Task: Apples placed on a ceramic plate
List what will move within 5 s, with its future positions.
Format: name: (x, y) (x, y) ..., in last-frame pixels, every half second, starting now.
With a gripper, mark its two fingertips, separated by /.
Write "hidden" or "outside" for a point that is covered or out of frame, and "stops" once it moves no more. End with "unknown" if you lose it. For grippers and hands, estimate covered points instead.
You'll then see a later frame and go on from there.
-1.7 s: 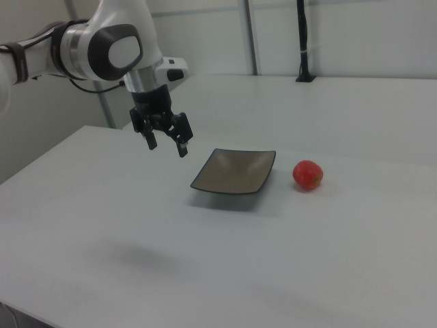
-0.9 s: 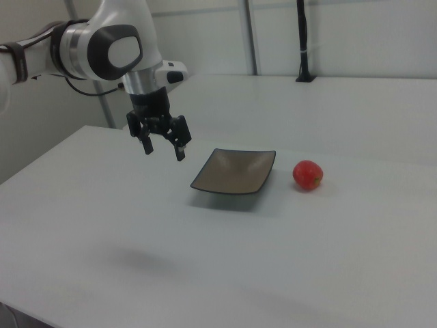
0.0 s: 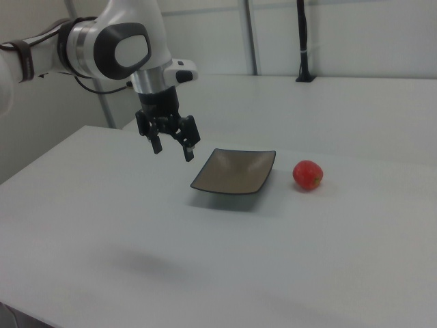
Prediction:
gripper: (190, 159)/(161, 153) (195, 161)/(169, 152) (209, 159)/(189, 147) (213, 158)/(194, 144) (218, 165)/(203, 149) (224, 165)/(210, 147) (229, 163)/(218, 143) (247, 169)/(239, 147) (277, 171)/(266, 149) (304, 174)/(288, 155) (313, 174)/(294, 158)

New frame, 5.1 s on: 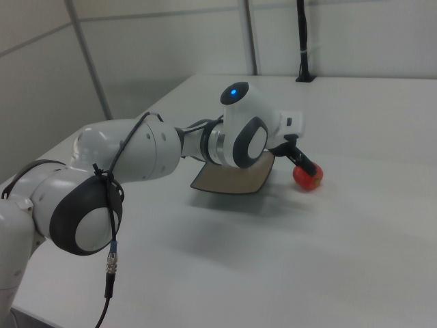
red apple: (308, 175) (308, 175) (308, 175) (308, 175) (309, 175) (310, 176) (311, 158) (310, 141) (276, 142) (245, 144) (241, 152)
gripper: (313, 173)/(294, 157) (314, 170)/(294, 155) (310, 180)/(290, 165) (312, 180)/(292, 166) (313, 180)/(293, 166) (316, 185)/(299, 173) (316, 183)/(300, 172) (316, 147)/(300, 137) (281, 141)/(265, 131) (250, 154)/(234, 146) (246, 162)/(226, 152)

